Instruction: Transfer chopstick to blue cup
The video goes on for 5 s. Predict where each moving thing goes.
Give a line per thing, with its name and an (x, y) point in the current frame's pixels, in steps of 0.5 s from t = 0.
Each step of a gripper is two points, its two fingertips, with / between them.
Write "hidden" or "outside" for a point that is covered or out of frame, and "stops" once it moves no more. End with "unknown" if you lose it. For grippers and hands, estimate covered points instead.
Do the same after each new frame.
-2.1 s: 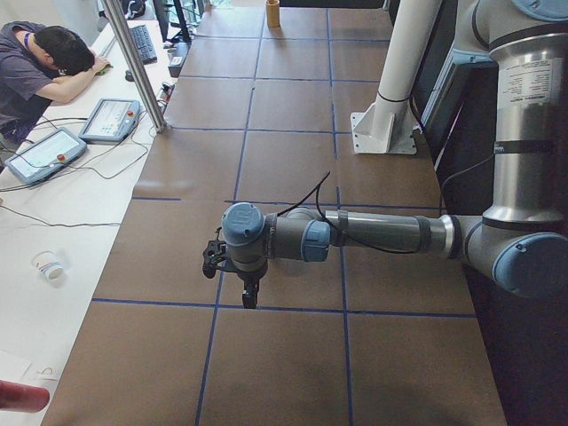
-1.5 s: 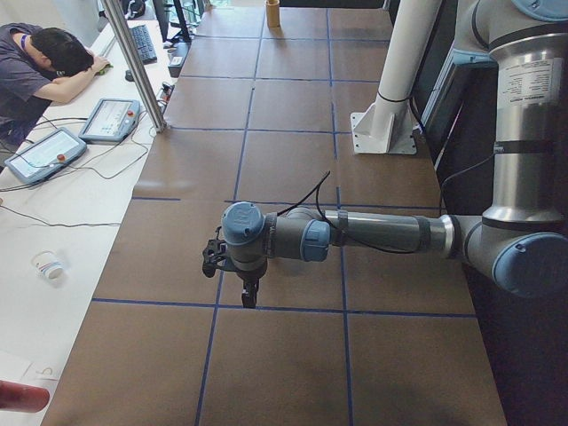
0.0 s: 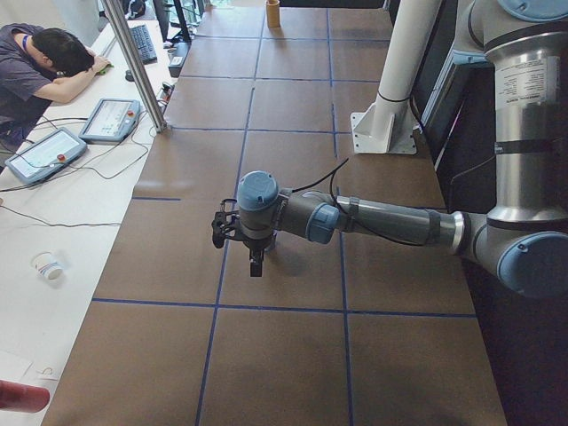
blue cup: (265, 236) (265, 236) (265, 236) (265, 236) (265, 236) (265, 236) (266, 225) (267, 209) (268, 191) (271, 165) (274, 138)
robot's left gripper: (257, 273)/(258, 243) (268, 247)/(267, 221) (268, 245)/(267, 220) (264, 245)/(263, 221) (266, 250)/(265, 226) (268, 253)/(268, 229) (268, 253)/(267, 236) (269, 235)/(269, 234) (264, 186)/(264, 185) (273, 131)/(273, 130) (281, 121)/(280, 121)

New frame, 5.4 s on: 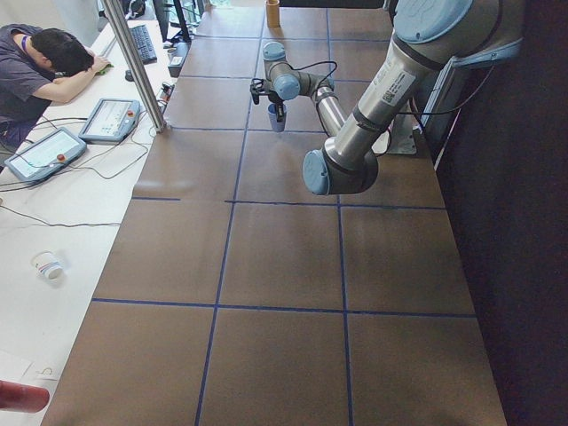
robot's left gripper: (280, 122)/(280, 121) (282, 123)/(282, 123) (282, 125)/(282, 122) (281, 124)/(278, 110) (281, 122)/(277, 106) (281, 131)/(276, 114) stops

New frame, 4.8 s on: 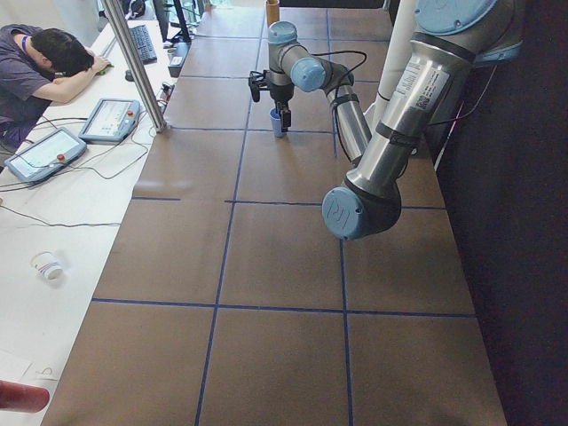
pink chopstick: hidden hidden hidden hidden hidden hidden hidden hidden hidden (278, 67) (275, 88)
robot's left gripper: (285, 132)/(279, 114) (285, 132)/(279, 114) (285, 132)/(279, 114) (286, 129)/(280, 111) (288, 125)/(283, 107) (291, 130)/(285, 111) (283, 150)/(282, 131) (270, 183)/(274, 164) (254, 213)/(264, 193) (246, 231)/(258, 209) (246, 232)/(258, 211)
robot's right gripper: outside outside outside outside outside outside outside outside (257, 15)/(257, 14) (267, 55)/(267, 54) (263, 77)/(264, 75)

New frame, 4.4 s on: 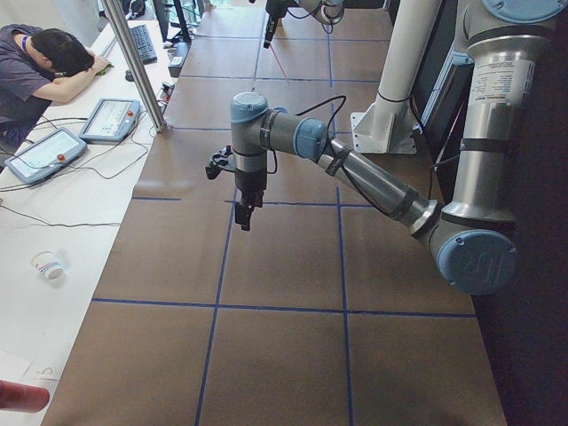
pink chopstick: (279, 64) (275, 84) (274, 94) (274, 98) (272, 104) (271, 110) stops
robot's left gripper: (247, 230)/(259, 208) (246, 232)/(258, 211) (246, 233)/(258, 211) (246, 234)/(258, 212) (247, 236)/(258, 214) (247, 235)/(258, 213) (247, 239)/(257, 216) (243, 275)/(253, 246) (240, 307)/(249, 275) (242, 312)/(251, 279) (245, 315)/(254, 282)
robot's right gripper: (266, 50)/(267, 48) (264, 75)/(264, 74) (262, 79)/(262, 78) (264, 82)/(264, 81) (267, 87)/(267, 83) (266, 87)/(268, 76) (262, 53)/(261, 42) (261, 22)/(257, 13) (268, 15)/(264, 7) (273, 11)/(271, 5) (281, 6)/outside

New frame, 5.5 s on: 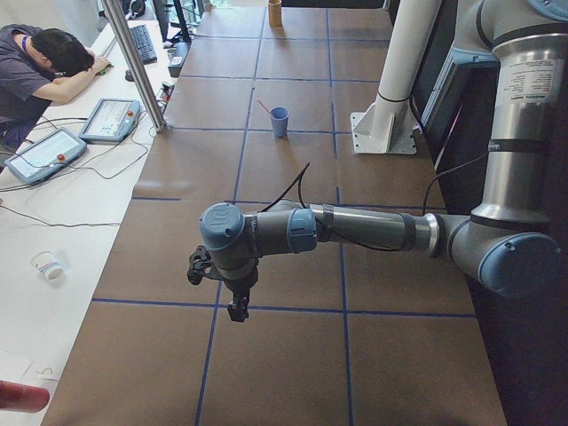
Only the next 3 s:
robot's left gripper: (246, 315)/(254, 282) (247, 315)/(255, 282) (255, 324)/(262, 291) (253, 332)/(259, 298) stops

